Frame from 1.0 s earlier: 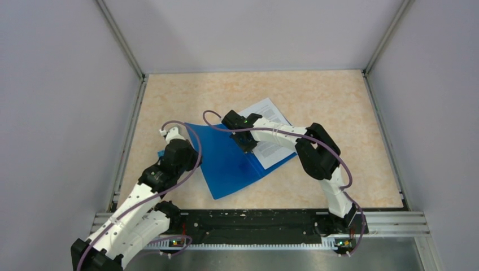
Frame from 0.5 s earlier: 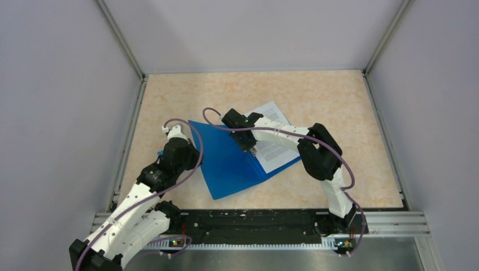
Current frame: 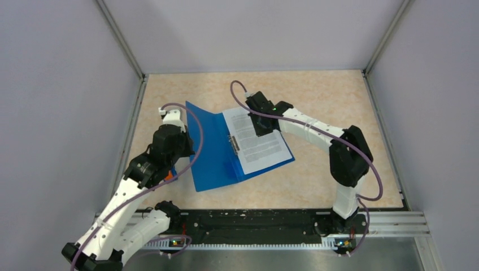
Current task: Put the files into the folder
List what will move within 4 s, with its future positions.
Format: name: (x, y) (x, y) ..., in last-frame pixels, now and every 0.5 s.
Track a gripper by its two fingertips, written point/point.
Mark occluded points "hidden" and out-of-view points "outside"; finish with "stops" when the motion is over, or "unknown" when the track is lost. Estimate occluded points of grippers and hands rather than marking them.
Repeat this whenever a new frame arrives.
blue folder: (236, 147) (235, 147) (243, 153) (249, 152) (251, 151) (254, 155) stops
white printed paper sheets: (257, 138) (254, 147) (256, 153) stops
robot's left gripper: (192, 141)/(192, 141) (195, 131)/(195, 131) (207, 128)/(216, 129) (228, 127)/(241, 126) (245, 132)/(256, 129) (247, 152)/(260, 147) (242, 151)/(257, 148) (224, 125)/(244, 123) (208, 130)/(229, 128)
robot's right gripper: (259, 133)/(261, 133) (271, 142)/(284, 141) (268, 144)/(279, 144) (266, 143)/(279, 145) (281, 133)/(297, 137) (298, 126)/(317, 131) (294, 130)/(312, 134) (279, 126)/(300, 129) (275, 123)/(296, 126)

